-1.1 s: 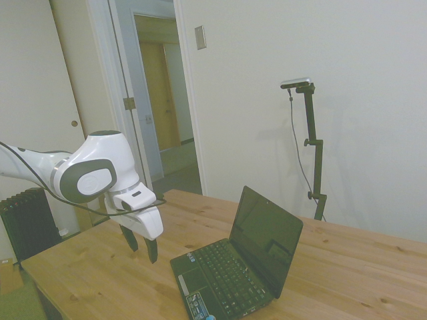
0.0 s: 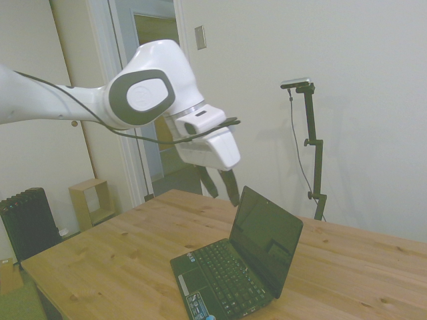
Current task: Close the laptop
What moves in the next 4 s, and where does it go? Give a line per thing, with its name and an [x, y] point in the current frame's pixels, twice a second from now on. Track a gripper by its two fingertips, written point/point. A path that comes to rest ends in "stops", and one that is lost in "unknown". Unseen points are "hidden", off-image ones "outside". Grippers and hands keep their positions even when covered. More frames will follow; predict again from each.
black laptop: [239, 258] [239, 258] [239, 258] [239, 258] [239, 258] [238, 258] [237, 258] [232, 262] [225, 270]
gripper: [240, 202]/[221, 193] [319, 204]/[292, 193] [344, 204]/[316, 192] [320, 203]/[298, 190] [291, 205]/[272, 192] [294, 219]/[276, 203] [293, 220]/[283, 211] [273, 209]/[270, 207] [225, 219]/[225, 219]

